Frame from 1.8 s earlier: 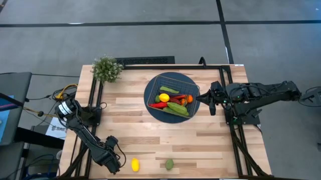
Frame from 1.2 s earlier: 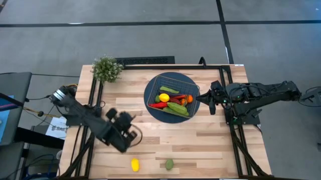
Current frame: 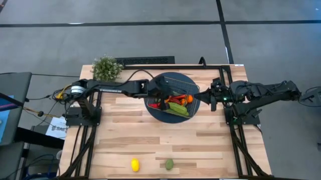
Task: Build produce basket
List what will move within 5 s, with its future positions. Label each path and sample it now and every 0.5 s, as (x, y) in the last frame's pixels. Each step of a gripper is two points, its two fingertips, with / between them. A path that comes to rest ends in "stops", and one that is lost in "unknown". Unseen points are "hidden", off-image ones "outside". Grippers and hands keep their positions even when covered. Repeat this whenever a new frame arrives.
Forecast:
robot's left gripper: (172, 93)/(172, 93) (174, 94)/(174, 94) (174, 97)/(174, 97) (174, 95)/(175, 99) (164, 86)/(166, 93) (130, 80)/(135, 86) (129, 79)/(135, 86) (129, 80)/(135, 87) (128, 90)/(133, 97) (120, 127)/(127, 131) (123, 156)/(129, 159)
robot's right gripper: (193, 96)/(194, 95) (194, 92)/(194, 91) (194, 92)/(194, 91) (194, 95)/(194, 94) (195, 115)/(195, 114) (188, 133)/(188, 133) (184, 123)/(184, 123) (186, 114)/(186, 114) (184, 131)/(184, 131) (190, 125)/(190, 125) (193, 120)/(193, 120)

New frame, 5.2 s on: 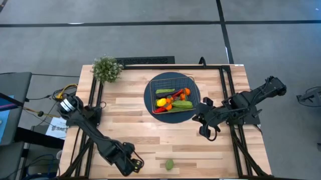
oblong yellow lemon: (135, 165) (136, 165) (138, 163) (141, 158) (144, 153) hidden hidden hidden hidden hidden hidden
robot's left gripper: (128, 165)/(134, 167) (129, 161)/(135, 162) (130, 172)/(135, 175) (124, 173)/(128, 178) (138, 160)/(141, 164) (145, 147)/(146, 153) (146, 138)/(142, 142) (153, 139)/(148, 143) (157, 141)/(150, 145) stops
robot's right gripper: (193, 120)/(193, 120) (193, 120)/(193, 120) (193, 120)/(193, 120) (192, 118)/(192, 118) (191, 117)/(191, 117) (192, 119)/(192, 119) (191, 118)/(191, 117) (190, 116)/(190, 115) (185, 113)/(186, 113) stops

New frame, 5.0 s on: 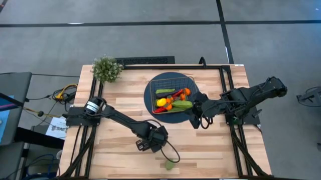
oblong yellow lemon: hidden hidden hidden hidden (174, 87) (169, 92) stops
robot's left gripper: (158, 140)/(152, 143) (161, 139)/(157, 143) (170, 127)/(168, 131) (176, 92)/(176, 96) (172, 86)/(173, 90) (167, 91)/(167, 95) (166, 90)/(167, 95) (165, 85)/(168, 94) (153, 86)/(157, 98) (144, 106)/(149, 118) (140, 123)/(144, 135)
robot's right gripper: (184, 112)/(184, 112) (184, 112)/(184, 112) (190, 116)/(190, 116) (198, 116)/(198, 116) (199, 118)/(199, 118) (198, 117)/(198, 116) (198, 117)/(198, 116) (199, 121)/(199, 120) (204, 124)/(204, 124) (197, 140)/(197, 140) (178, 170)/(178, 170)

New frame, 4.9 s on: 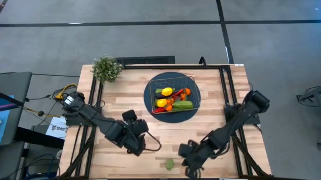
green avocado: (170, 164) (170, 164) hidden hidden hidden hidden hidden hidden (187, 163) hidden hidden
robot's left gripper: (141, 121)/(145, 133) (140, 126)/(143, 138) stops
robot's right gripper: (183, 165)/(183, 165) outside (169, 172)/(169, 172) (166, 161)/(166, 161) (166, 156)/(166, 155) (180, 161)/(183, 156) (177, 154)/(181, 148) (177, 154)/(182, 149) (182, 157)/(186, 151) (187, 161)/(193, 157) (190, 165)/(197, 162)

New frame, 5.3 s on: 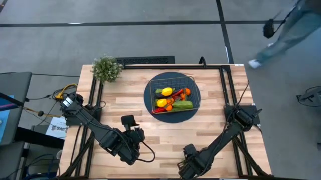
green avocado: hidden hidden hidden hidden hidden hidden hidden hidden (200, 93) (192, 94) (184, 94)
robot's left gripper: (139, 125)/(141, 138) (139, 125)/(141, 138) (139, 126)/(141, 138) (138, 126)/(141, 138) (138, 126)/(141, 138) (139, 126)/(141, 138) (139, 125)/(142, 137) (140, 123)/(143, 135) (141, 119)/(145, 131) stops
robot's right gripper: (190, 163)/(197, 160) (186, 164)/(192, 159) (184, 167)/(189, 160) (184, 166)/(189, 160) (183, 165)/(186, 162) (178, 148)/(181, 144) (176, 119)/(177, 115) (189, 96)/(192, 92) (199, 96)/(202, 93) (179, 101)/(181, 98) (175, 99)/(177, 96)

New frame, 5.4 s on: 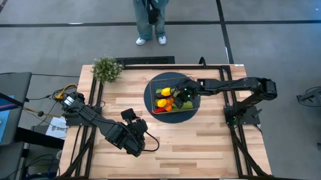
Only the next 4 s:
oblong yellow lemon: (167, 91) (167, 91) (167, 91) (167, 91) (167, 91) (167, 91) (167, 87) stops
robot's left gripper: (140, 118)/(144, 130) (140, 118)/(144, 130) (140, 118)/(144, 130) (140, 118)/(144, 129) (140, 117)/(144, 129) (140, 117)/(144, 129) (140, 117)/(144, 129) (140, 115)/(144, 127) (137, 107)/(143, 118)
robot's right gripper: (174, 98)/(177, 96) (175, 99)/(177, 96) (173, 100)/(179, 94) (181, 112)/(183, 109) (183, 126)/(183, 126) (175, 129)/(175, 129) (172, 115)/(172, 115) (170, 111)/(170, 111) (189, 105)/(189, 105)

